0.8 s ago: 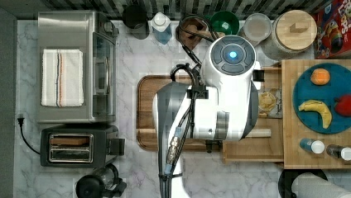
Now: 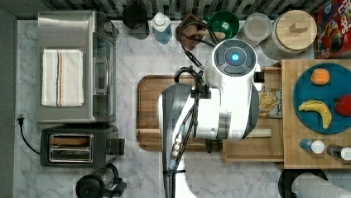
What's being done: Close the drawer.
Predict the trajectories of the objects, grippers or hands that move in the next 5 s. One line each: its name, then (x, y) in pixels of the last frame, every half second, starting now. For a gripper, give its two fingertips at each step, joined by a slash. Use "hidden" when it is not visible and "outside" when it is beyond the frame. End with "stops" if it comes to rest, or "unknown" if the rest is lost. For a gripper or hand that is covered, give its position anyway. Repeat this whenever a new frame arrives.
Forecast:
wooden drawer with black handle: (253, 114) (253, 114) (253, 114) (253, 114) (253, 114) (253, 114) (255, 114) (266, 114) (277, 114) (288, 114) (300, 114)
bag of potato chips: (260, 103) (260, 103) (260, 103) (260, 103) (260, 103) (260, 103) (262, 103) (272, 103) (279, 103) hidden hidden
pale wrapped stick: (256, 133) (256, 133) (256, 133) (256, 133) (256, 133) (256, 133) (257, 133) (268, 133) (274, 133) hidden hidden
gripper: (217, 96)/(210, 91) (221, 96)/(198, 87) (201, 93)/(178, 89) (179, 90)/(172, 91) (186, 97)/(182, 97) (202, 112)/(198, 113) (208, 124)/(204, 125) (218, 120)/(214, 121) (236, 111)/(232, 112) (260, 109)/(255, 109) (265, 107)/(261, 108)

